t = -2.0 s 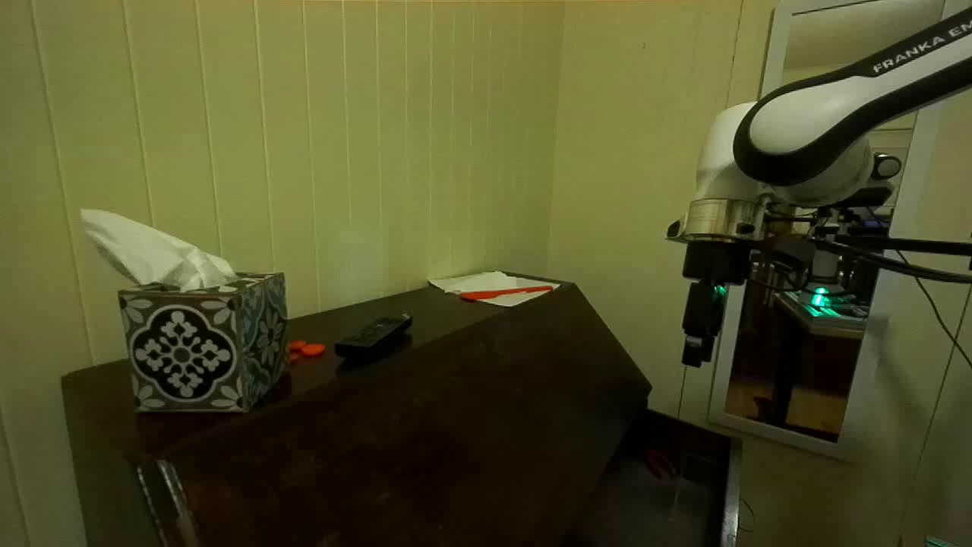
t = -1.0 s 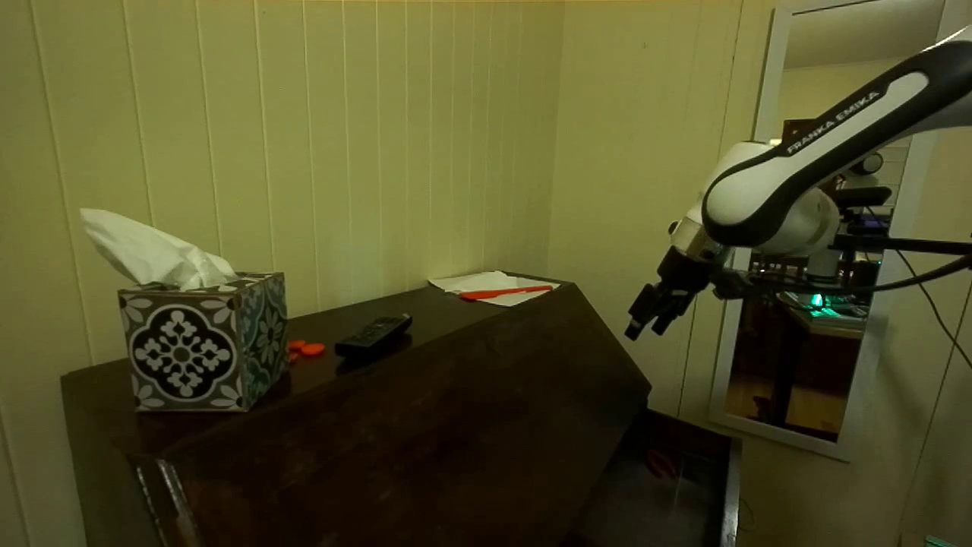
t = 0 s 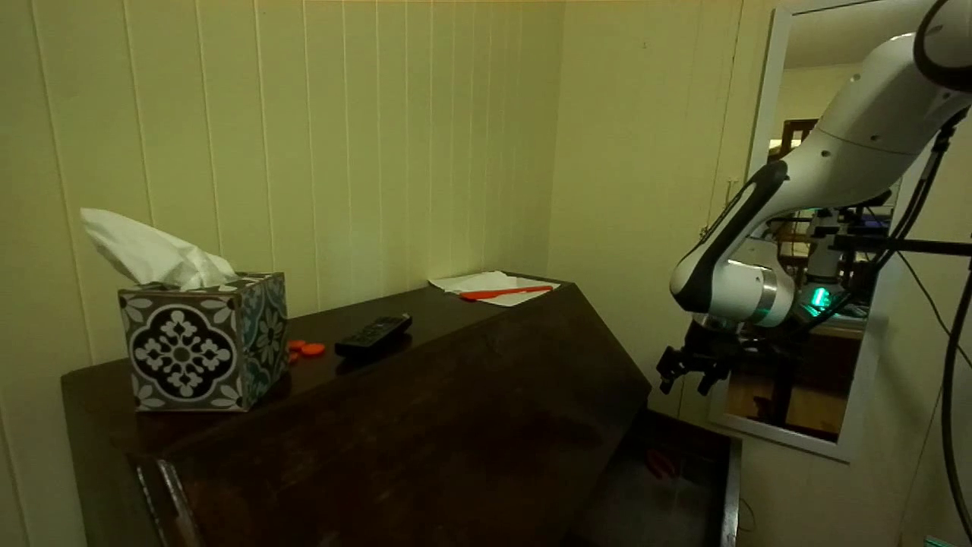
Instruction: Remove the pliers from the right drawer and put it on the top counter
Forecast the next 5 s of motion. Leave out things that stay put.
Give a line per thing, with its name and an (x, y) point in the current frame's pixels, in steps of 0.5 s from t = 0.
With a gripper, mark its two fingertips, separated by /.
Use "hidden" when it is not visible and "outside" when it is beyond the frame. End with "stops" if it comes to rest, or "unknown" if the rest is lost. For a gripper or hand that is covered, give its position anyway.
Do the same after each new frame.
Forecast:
red-handled pliers: (655, 462) (655, 462) (655, 462) (655, 462) (655, 462) (655, 462) (655, 462) (655, 462) (669, 458) (690, 452) (704, 433)
gripper: (700, 391)/(665, 391) (704, 397)/(670, 395) (706, 414)/(672, 413) (706, 443)/(675, 445) (691, 457)/(662, 462) (681, 457)/(653, 463) (678, 462)/(657, 468) (678, 461)/(658, 468) (673, 461)/(658, 467) (706, 460)/(690, 468) (730, 449)/(714, 454)

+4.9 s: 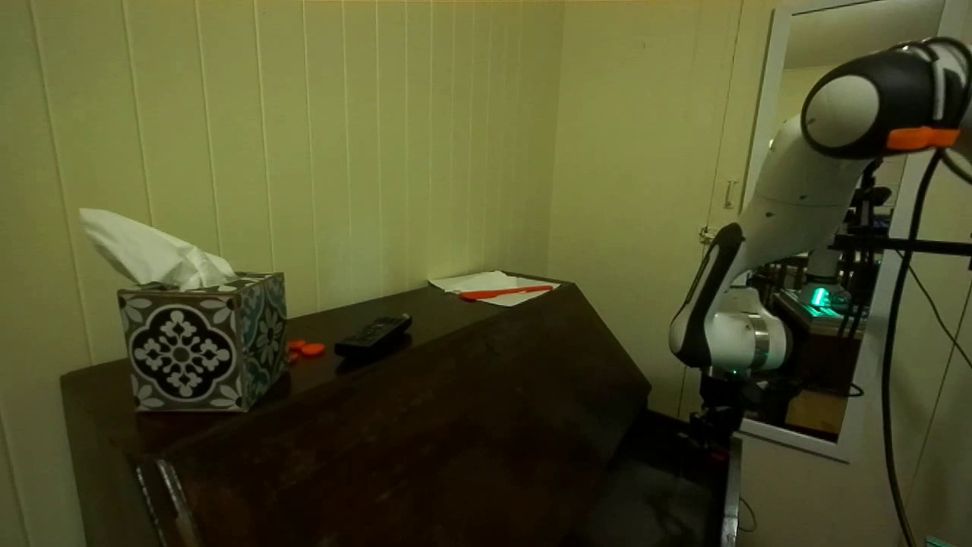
red-handled pliers: (705, 444) (700, 404) (642, 332) (617, 301) (575, 296) (524, 285) (488, 280) (473, 294) (466, 300) stops
gripper: (721, 448)/(706, 455) (720, 408)/(705, 411) (657, 325)/(650, 333) (631, 302)/(624, 310) (608, 302)/(602, 312) (528, 279)/(522, 287) (503, 280)/(498, 289) (488, 295)/(484, 303) (482, 299)/(479, 307) (479, 300)/(477, 310) (490, 254)/(479, 265)

